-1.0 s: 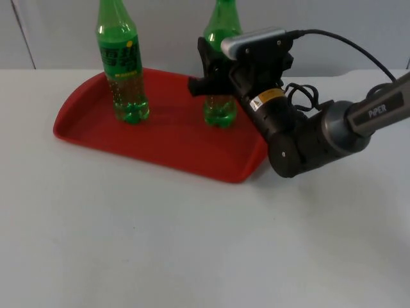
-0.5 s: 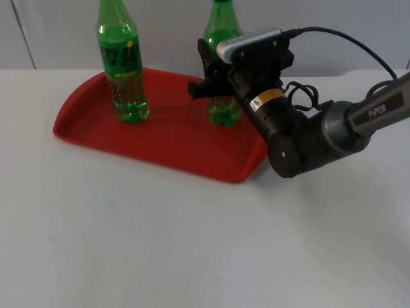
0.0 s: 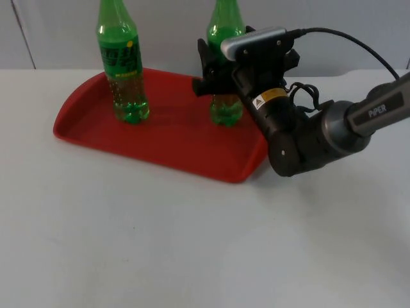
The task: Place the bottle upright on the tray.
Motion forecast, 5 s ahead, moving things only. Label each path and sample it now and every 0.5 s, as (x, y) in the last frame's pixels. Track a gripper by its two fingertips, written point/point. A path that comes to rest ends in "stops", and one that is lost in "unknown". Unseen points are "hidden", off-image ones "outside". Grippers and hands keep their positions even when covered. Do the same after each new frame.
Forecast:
black robot gripper: (201, 41)/(249, 28) (196, 59)/(251, 43) (189, 78)/(248, 54) (192, 96)/(240, 62) (200, 100)/(233, 59) (203, 92)/(230, 46) outside outside outside outside outside

